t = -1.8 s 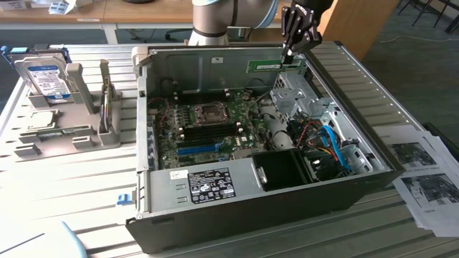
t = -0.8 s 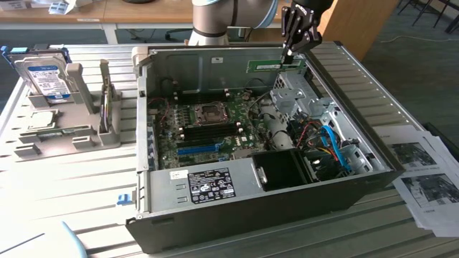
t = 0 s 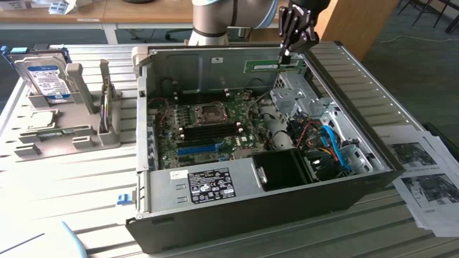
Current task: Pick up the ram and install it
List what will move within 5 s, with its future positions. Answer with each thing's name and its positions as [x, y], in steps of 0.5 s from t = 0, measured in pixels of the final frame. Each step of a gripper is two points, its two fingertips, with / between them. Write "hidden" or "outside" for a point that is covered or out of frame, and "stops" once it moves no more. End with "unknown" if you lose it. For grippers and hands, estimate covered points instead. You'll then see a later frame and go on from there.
green RAM stick: [273, 66] [270, 66] [266, 67] [262, 67] [259, 67] [256, 68] [252, 68] [249, 68] [246, 69] [242, 69] [238, 70]
black robot gripper: [284, 64]/[283, 62] [281, 65]/[279, 63] [277, 65]/[276, 63] [274, 66]/[272, 64] [270, 66]/[269, 64] [267, 66]/[266, 64] [264, 67]/[262, 64] [260, 67]/[259, 65] [257, 67]/[255, 65] [253, 68]/[252, 66] [249, 68]/[248, 66]

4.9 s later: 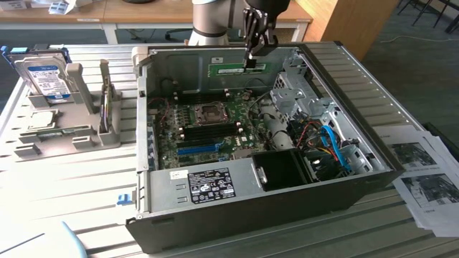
green RAM stick: [239, 70] [234, 70] [230, 70] [225, 71] [224, 71] [224, 71] [224, 72] [224, 73] [224, 75] [224, 77] [223, 82]
black robot gripper: [250, 68]/[249, 66] [245, 69]/[244, 66] [241, 69]/[239, 67] [236, 69]/[235, 67] [235, 70]/[233, 67] [235, 70]/[233, 68] [235, 71]/[234, 69] [236, 72]/[234, 70] [236, 73]/[235, 71] [236, 76]/[234, 73] [235, 81]/[233, 79]

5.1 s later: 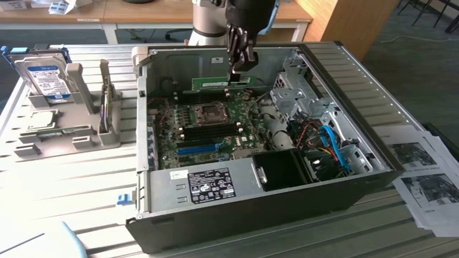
green RAM stick: [223, 83] [223, 83] [223, 84] [223, 85] [223, 86] [222, 88] [222, 90] [222, 92] [222, 94] [221, 97] [220, 101]
black robot gripper: [235, 82]/[233, 80] [235, 82]/[233, 80] [235, 82]/[233, 80] [235, 83]/[233, 81] [234, 85]/[233, 83] [234, 87]/[232, 85] [233, 88]/[232, 86] [233, 90]/[231, 88] [232, 92]/[231, 90] [232, 96]/[230, 94] [231, 100]/[230, 97]

